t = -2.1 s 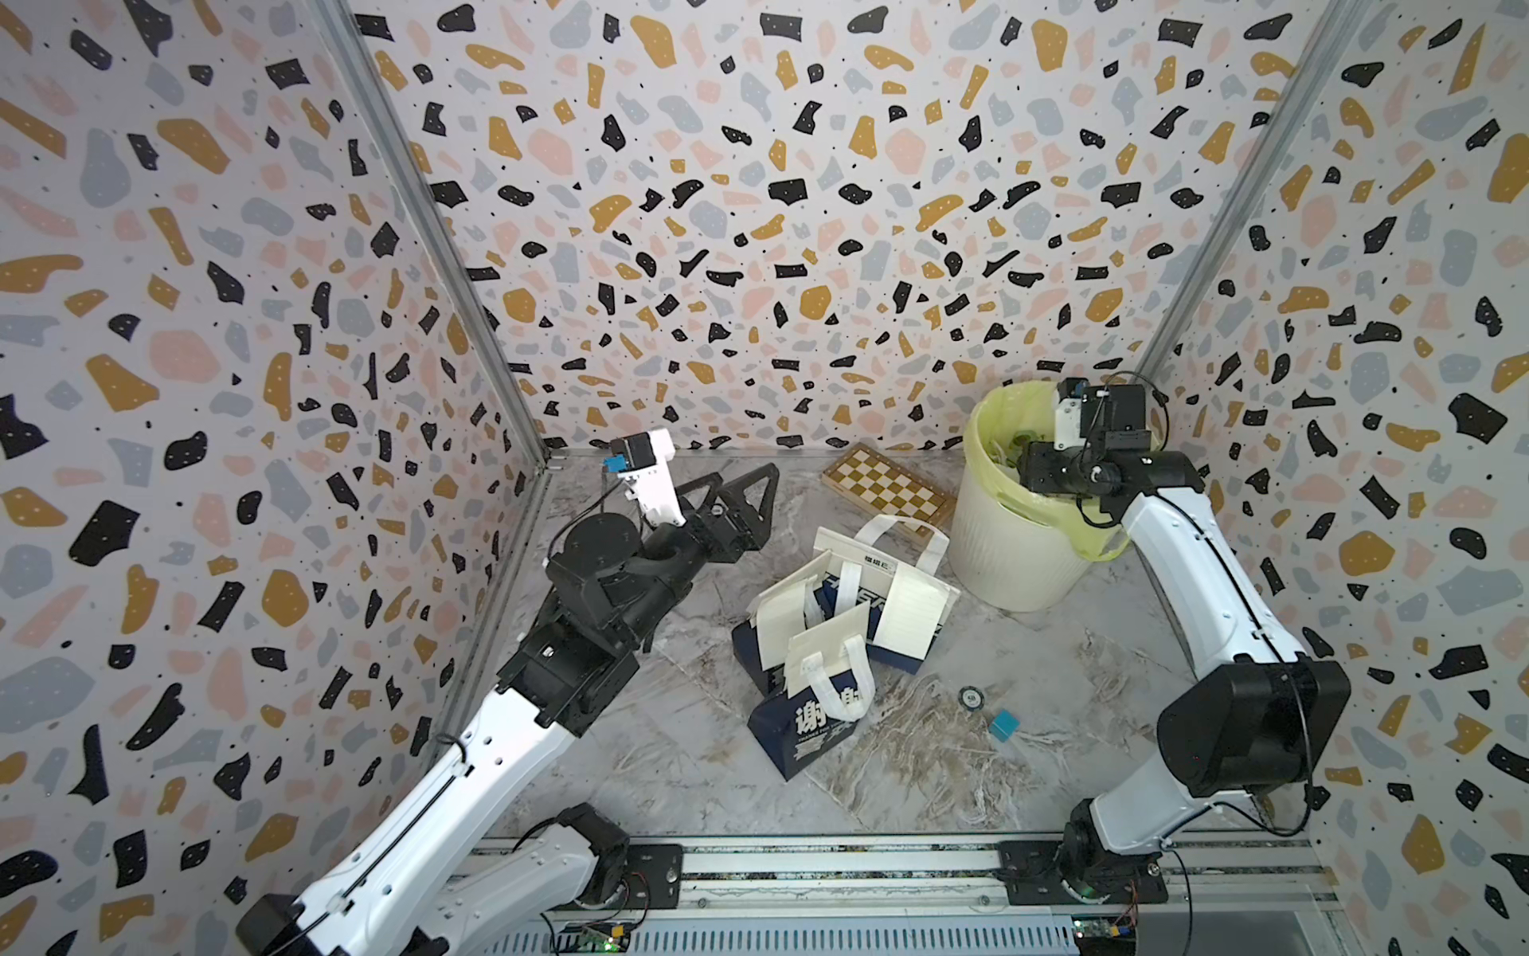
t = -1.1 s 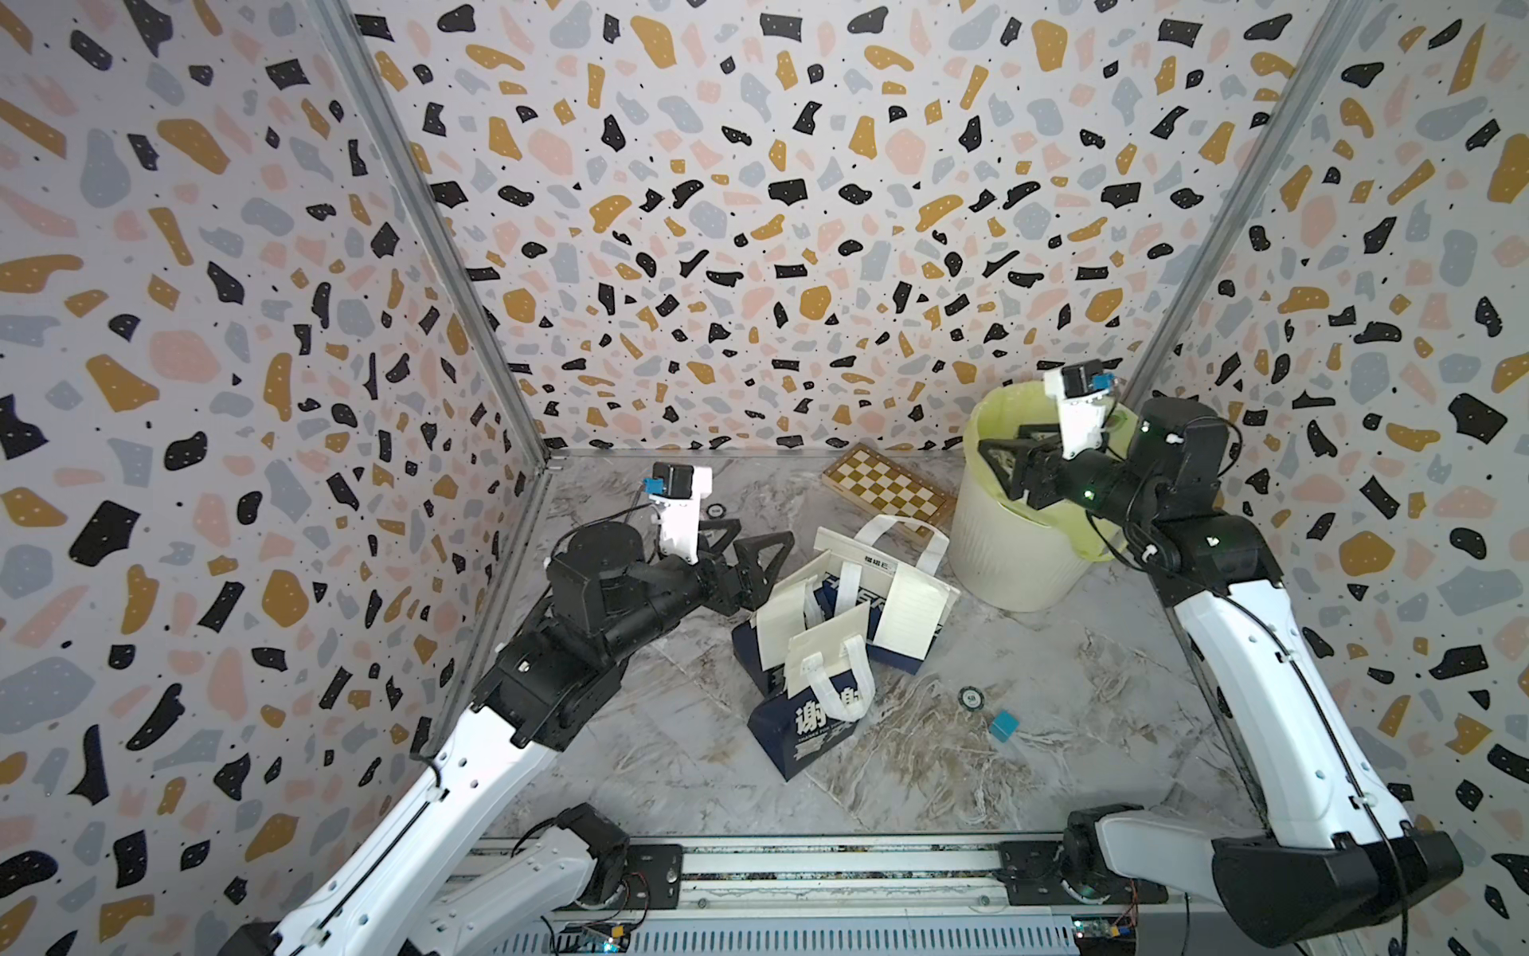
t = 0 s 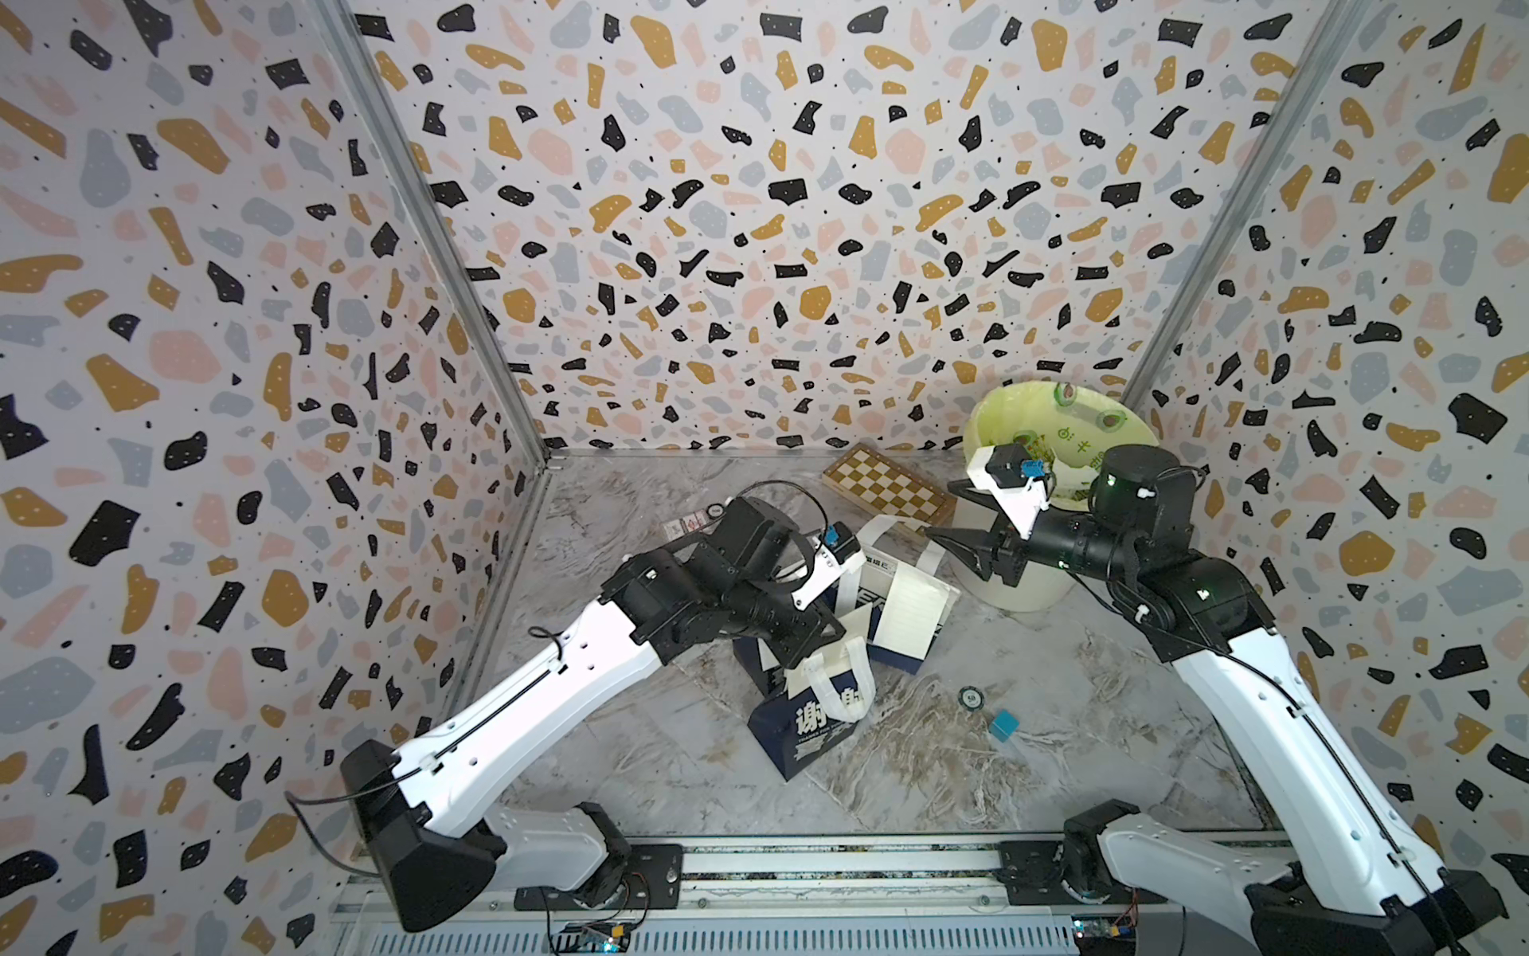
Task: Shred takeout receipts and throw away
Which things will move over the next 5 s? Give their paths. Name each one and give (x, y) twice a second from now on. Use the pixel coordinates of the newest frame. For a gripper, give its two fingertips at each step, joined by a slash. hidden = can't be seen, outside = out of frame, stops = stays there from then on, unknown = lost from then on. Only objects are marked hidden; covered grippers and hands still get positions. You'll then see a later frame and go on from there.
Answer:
navy and white takeout bag with lettering: (812, 693) (812, 695) (750, 731) (664, 630) (693, 548) (738, 543) (741, 538) stops
robot's left gripper: (831, 624)/(841, 635) (832, 635)/(833, 636) (749, 647)/(751, 648) (619, 579)/(621, 579) (670, 480)/(671, 480) (720, 491)/(722, 491) (695, 497)/(745, 505) (678, 474)/(735, 486) (706, 541)/(749, 571) (759, 584)/(782, 604) (777, 591)/(778, 592)
robot's right gripper: (924, 529)/(945, 488) (922, 526)/(943, 485) (923, 519)/(945, 478) (923, 518)/(945, 478) (930, 528)/(953, 487) (938, 533)/(962, 492) (936, 536)/(960, 495) (934, 535)/(958, 495) (870, 581)/(885, 543) (813, 648)/(830, 615) (814, 645)/(832, 612)

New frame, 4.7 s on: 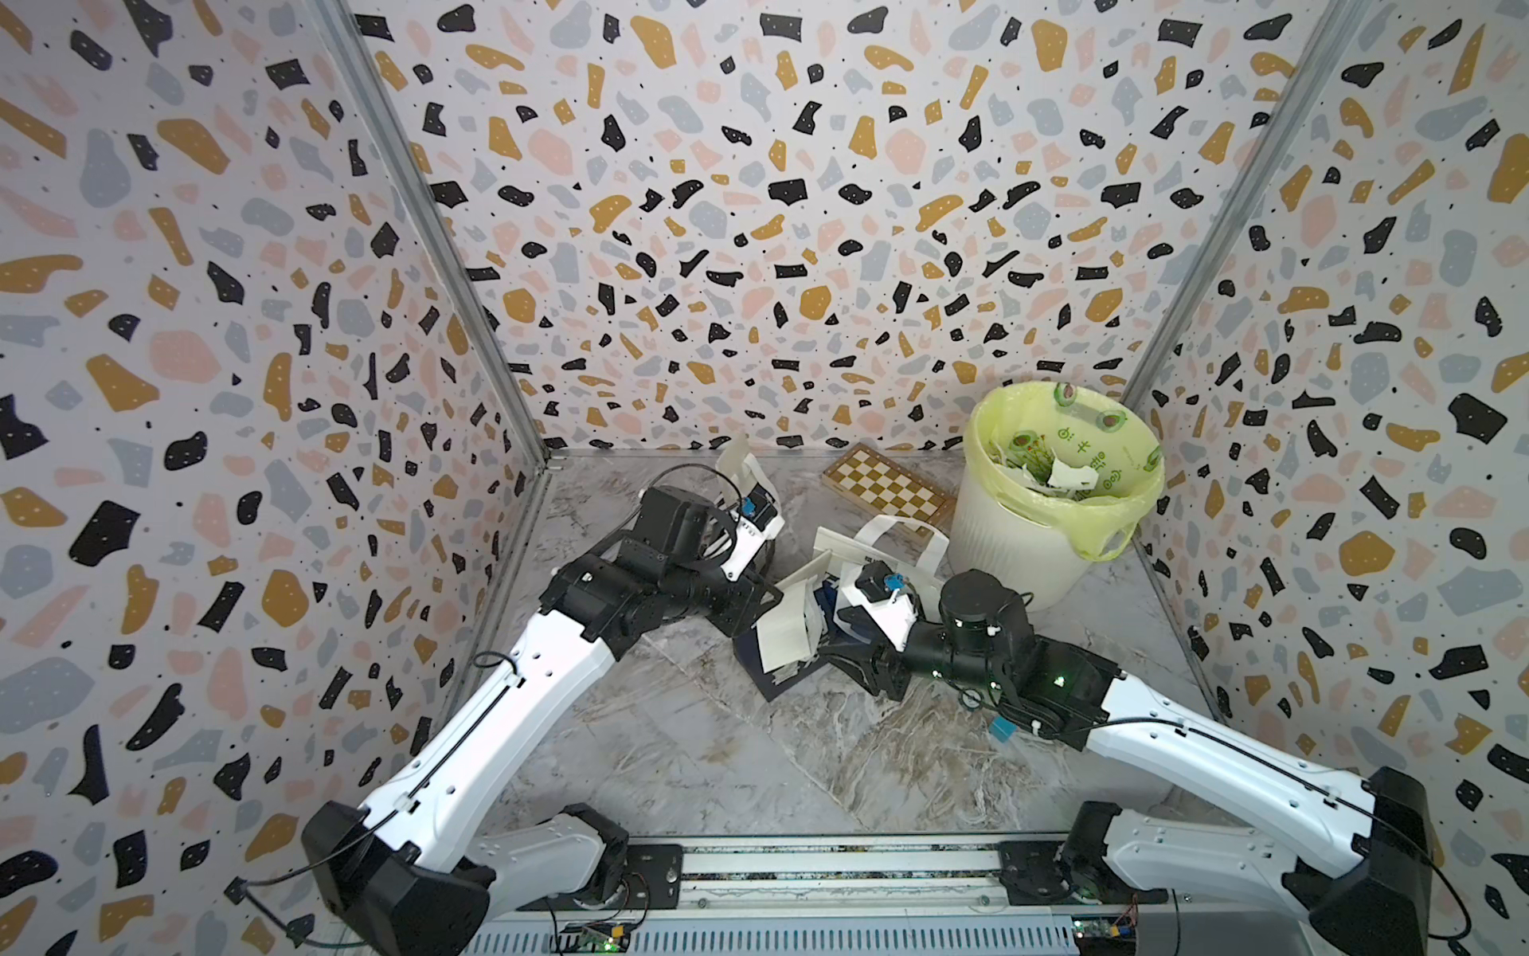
navy and white takeout bag with lettering: (784, 629) (778, 644) (773, 659) (776, 657) (789, 657) (805, 660) (815, 667) (814, 669) (809, 668) (798, 657) (785, 641)
white paper receipt: (784, 631) (776, 649) (768, 668) (769, 672) (782, 672) (796, 673) (802, 678) (801, 681) (797, 683) (798, 691) (810, 685)
robot's left gripper: (761, 584)/(780, 599) (776, 588)/(777, 589) (741, 637)/(742, 638) (742, 642)/(743, 643) (755, 647)/(756, 648) (766, 646)/(767, 647) (771, 638)/(772, 639) (764, 624)/(779, 637) (772, 621)/(773, 622) (762, 615)/(763, 616) (740, 602)/(741, 603)
robot's right gripper: (816, 645)/(834, 611) (808, 649)/(826, 617) (771, 661)/(786, 623) (760, 670)/(773, 634) (771, 661)/(786, 626) (779, 652)/(785, 631) (781, 651)/(785, 641) (779, 646)/(779, 646) (778, 648)/(778, 648) (772, 673)/(772, 672) (811, 636)/(811, 636)

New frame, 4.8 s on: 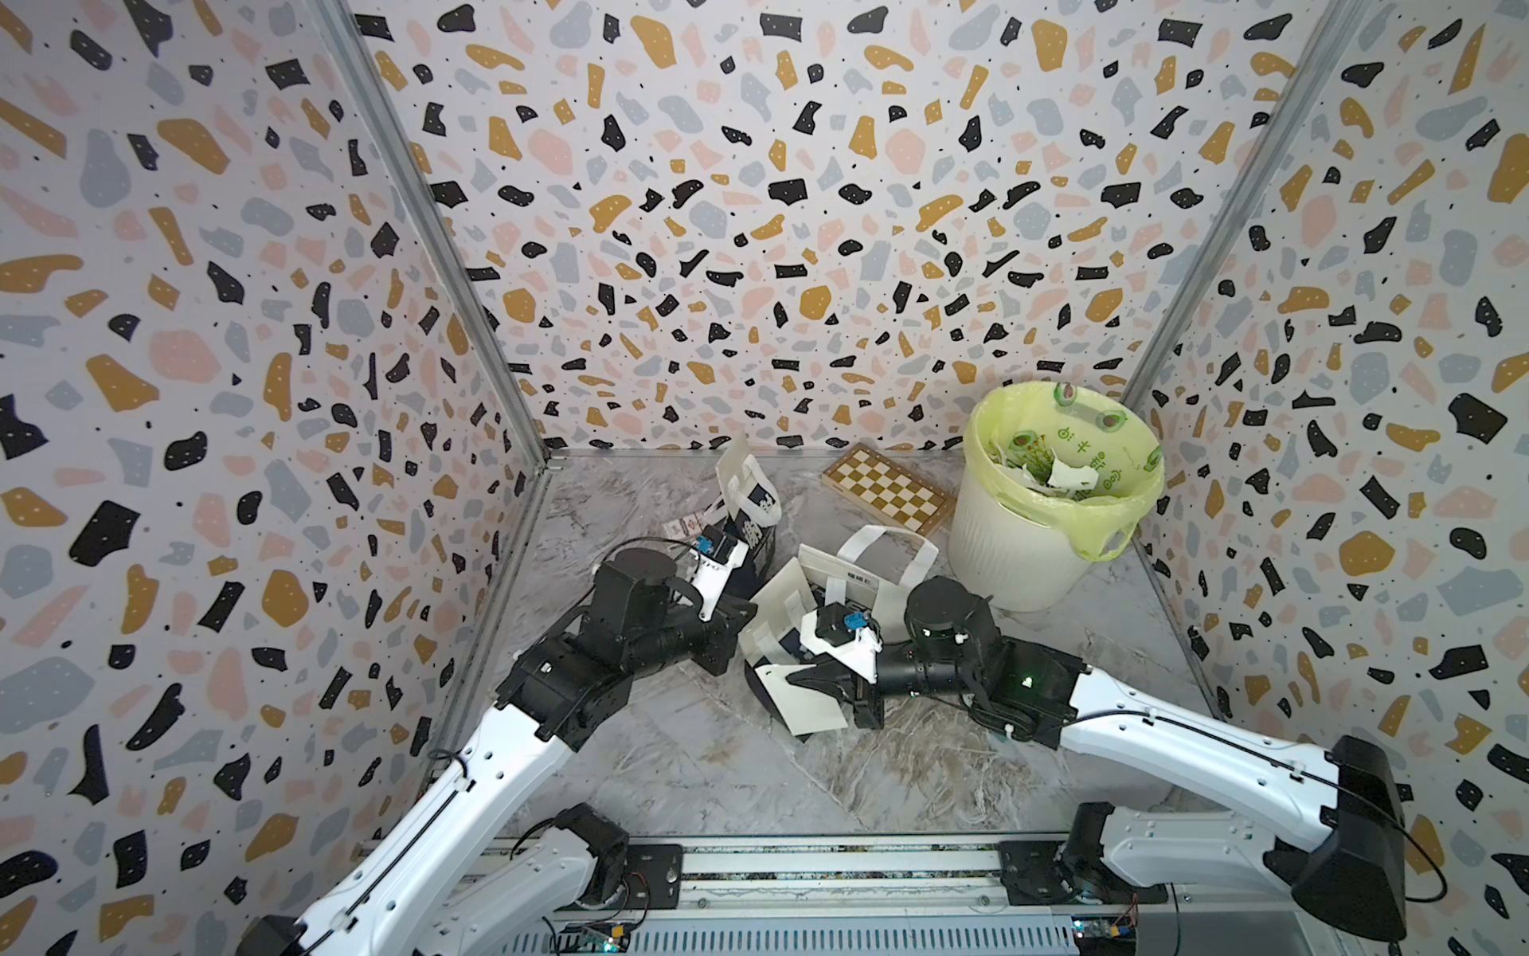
navy and white takeout bag with lettering: (788, 648) (780, 632) (772, 616) stops
white paper receipt: (800, 698) (825, 665) (850, 632) (855, 605) (846, 581) (838, 557) (821, 558) (811, 626) (804, 652) stops
robot's left gripper: (752, 609)/(753, 609) (743, 575)/(744, 576) (737, 555)/(767, 575) (718, 532)/(758, 555) (791, 511)/(814, 553) (817, 543)/(819, 554) (807, 559)/(808, 560) (797, 629)/(798, 630) (798, 643)/(799, 644) (799, 642)/(799, 644) (809, 649)/(809, 651)
robot's right gripper: (784, 671)/(784, 670) (840, 608)/(840, 608) (848, 609)/(848, 609) (870, 528)/(870, 528) (864, 514)/(864, 514) (851, 514)/(851, 514) (835, 534)/(845, 501) (841, 577)/(846, 538) (806, 623)/(806, 603) (808, 623)/(807, 622) (799, 662)/(799, 662)

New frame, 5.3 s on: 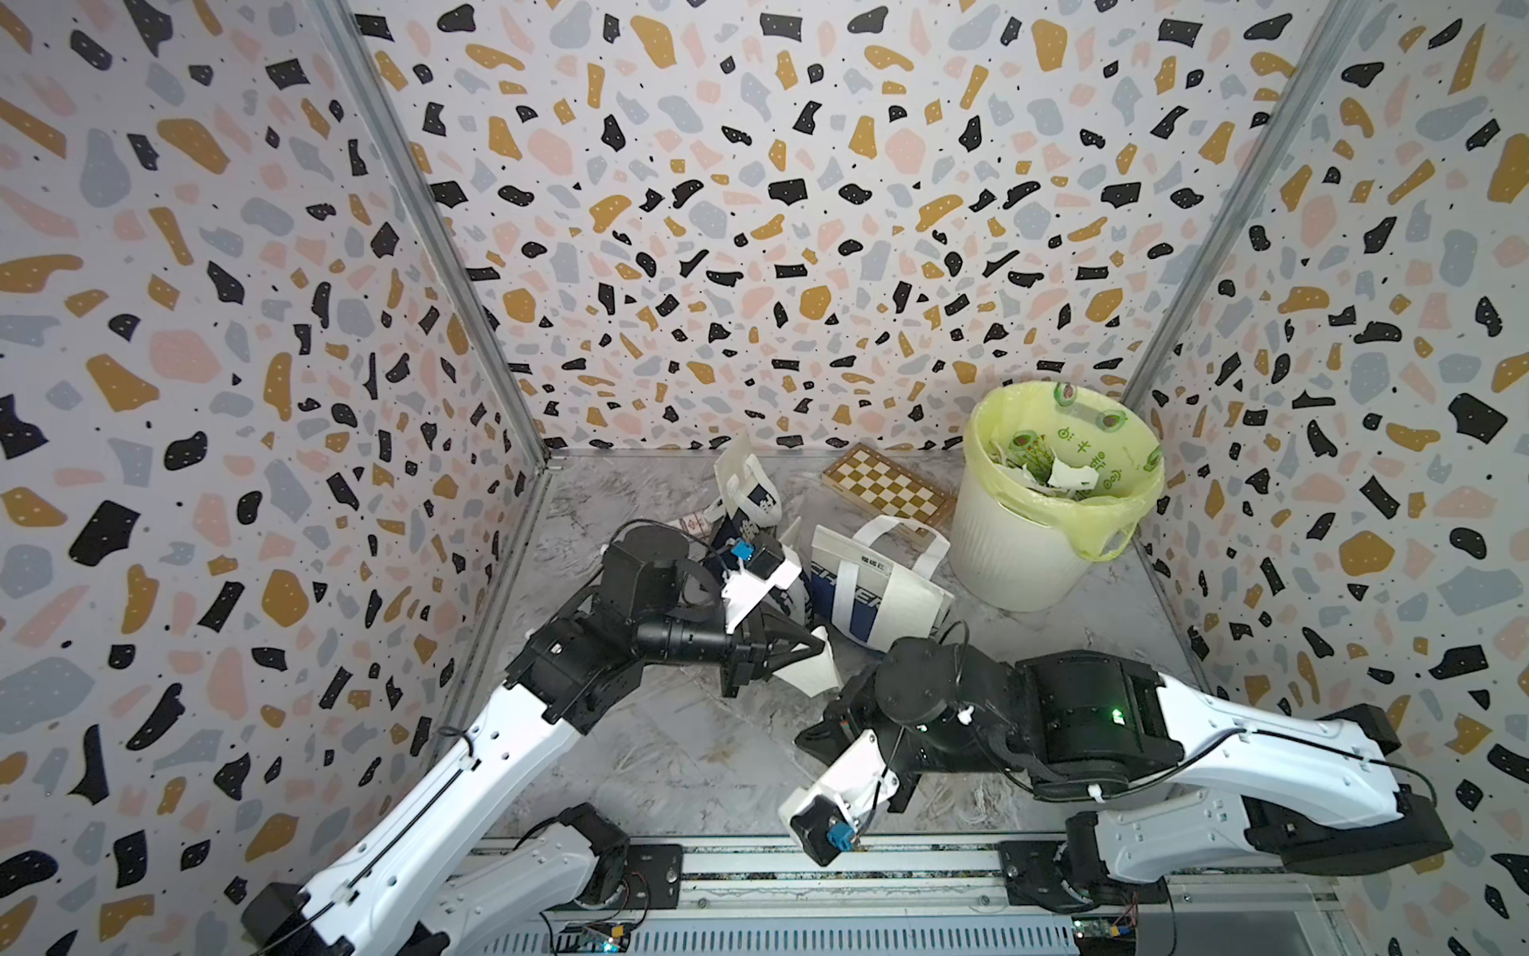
white paper receipt: (807, 667) (817, 631) (817, 588) (817, 574) (815, 572) (816, 568) (816, 569) (814, 571) (808, 564) (811, 528) (830, 530)
robot's left gripper: (820, 645)/(820, 646) (804, 609)/(805, 611) (803, 570)/(804, 570) (805, 560)/(805, 561) (800, 562)/(801, 563) (804, 555)/(805, 556) (802, 557)/(802, 558) (799, 561)/(800, 562) (794, 556)/(794, 557) (794, 517)/(796, 518) (811, 508)/(812, 509)
robot's right gripper: (794, 727)/(794, 727) (805, 700)/(805, 699) (931, 464)/(932, 464) (1075, 395)/(1077, 395) (1032, 416)/(1085, 424) (1023, 416)/(1086, 425) (1067, 457)/(1141, 456) (1101, 458)/(1176, 469) (1067, 384)/(1134, 397) (961, 400)/(997, 402) (861, 479)/(871, 449)

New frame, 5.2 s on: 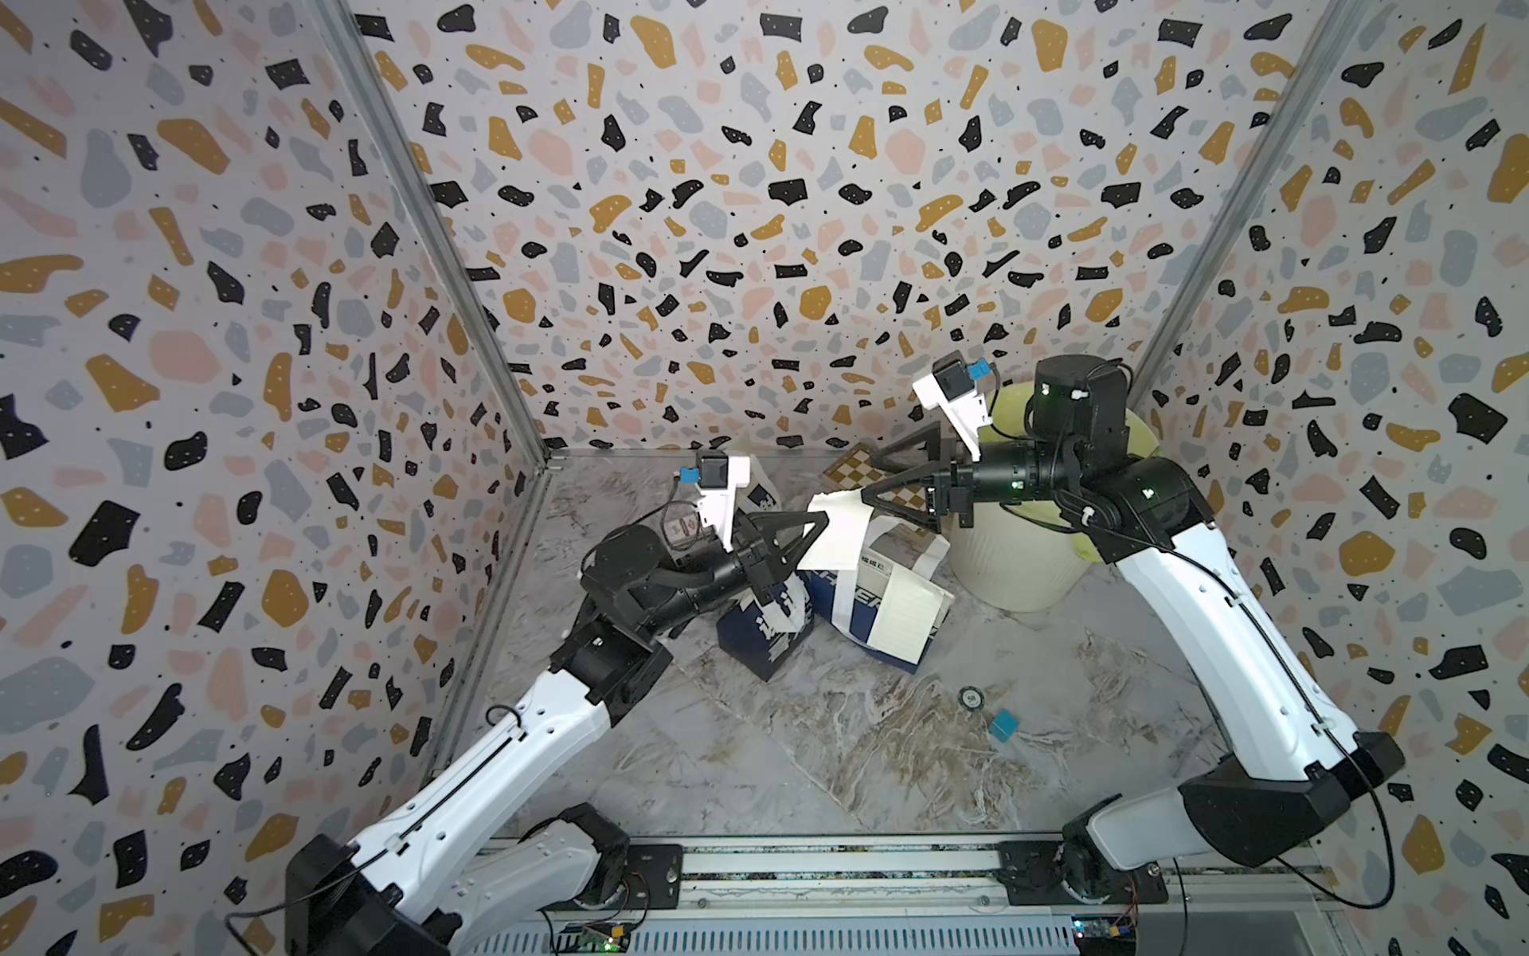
white paper receipt: (836, 531) (853, 552) (851, 540) (858, 523) (858, 557) (836, 595) (840, 607) (816, 679) (870, 581) (859, 597) (849, 596)
robot's left gripper: (823, 517)/(824, 517) (843, 540)/(844, 541) (835, 535)/(844, 548) (840, 530)/(840, 531) (839, 567)/(840, 569) (830, 597)/(831, 598) (836, 597)/(837, 599) (852, 577)/(852, 578) (802, 533)/(824, 578) (828, 544)/(835, 586) (838, 563)/(836, 593)
robot's right gripper: (862, 494)/(869, 462) (860, 521)/(860, 521) (865, 512)/(865, 512) (864, 523)/(868, 493) (847, 555)/(861, 501) (844, 586)/(847, 552) (840, 579)/(840, 579) (830, 669)/(830, 669) (889, 566)/(889, 565) (852, 592)/(852, 592) (853, 588)/(853, 588)

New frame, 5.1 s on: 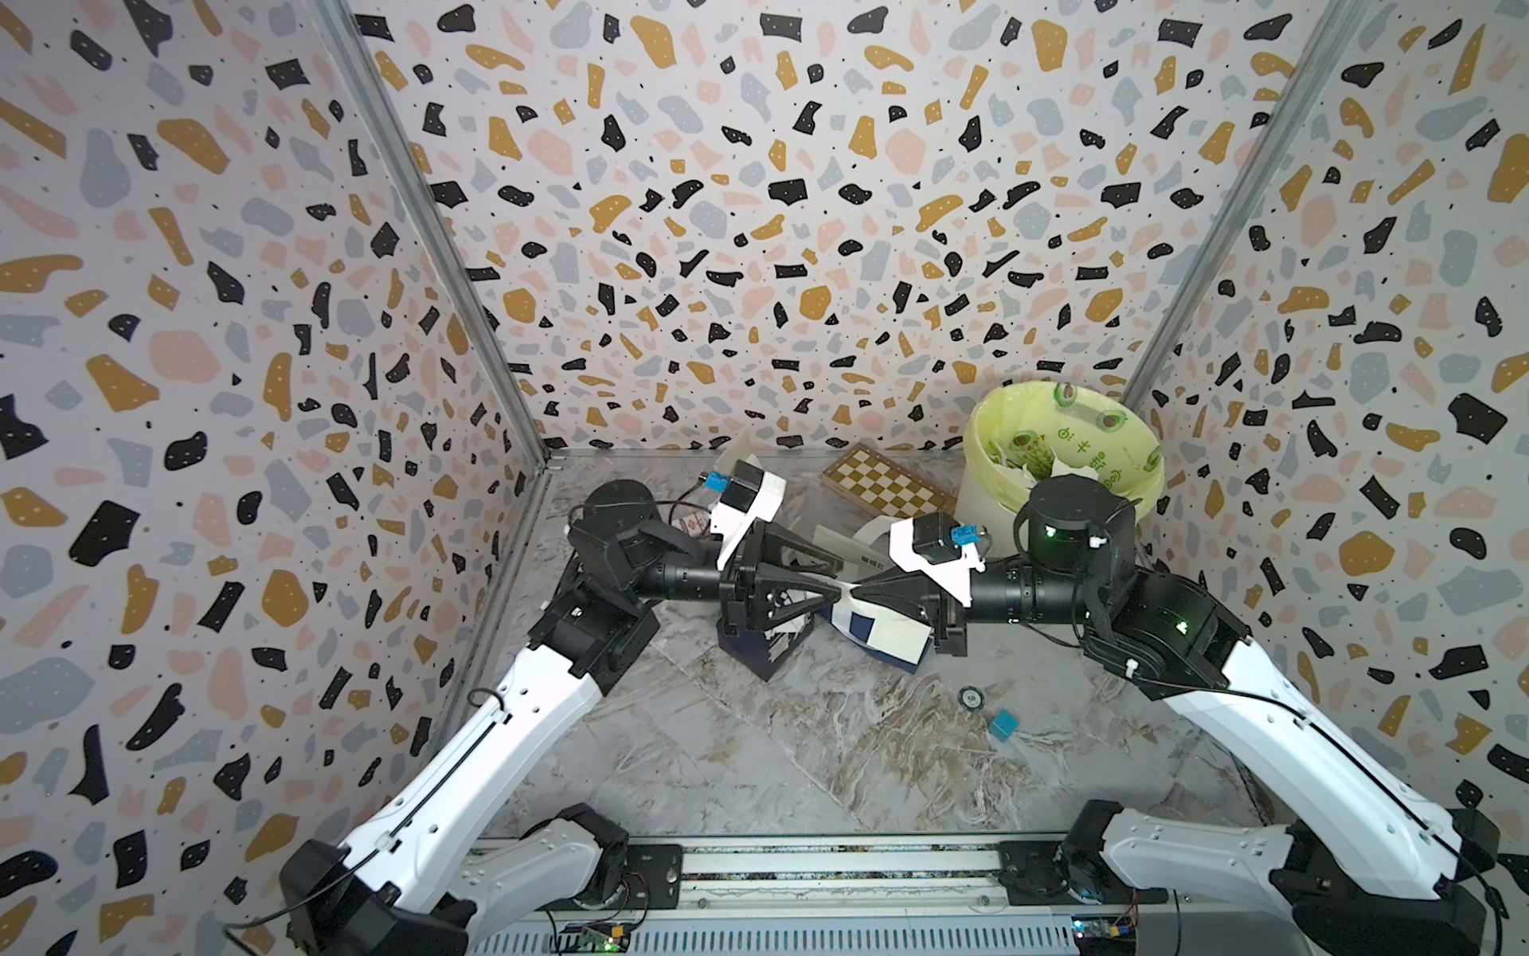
white paper receipt: (848, 595) (843, 605) (833, 599) (828, 584) (896, 495) (1020, 445) (1041, 471) hidden hidden hidden hidden
robot's left gripper: (838, 564)/(837, 592) (838, 576)/(838, 578) (832, 568)/(832, 568) (821, 548)/(822, 548) (816, 523)/(816, 524) (826, 489)/(827, 489) (820, 484)/(820, 484) (833, 460)/(833, 461) (854, 464)/(854, 464) stops
robot's right gripper: (852, 587)/(852, 586) (851, 580)/(851, 580) (828, 589)/(828, 588) (810, 618)/(810, 618) (919, 457)/(919, 457) (1035, 407)/(1035, 407) (1033, 432)/(1092, 439) (971, 415)/(1016, 402) (848, 524)/(861, 501) (839, 511)/(849, 495) (838, 500)/(845, 491)

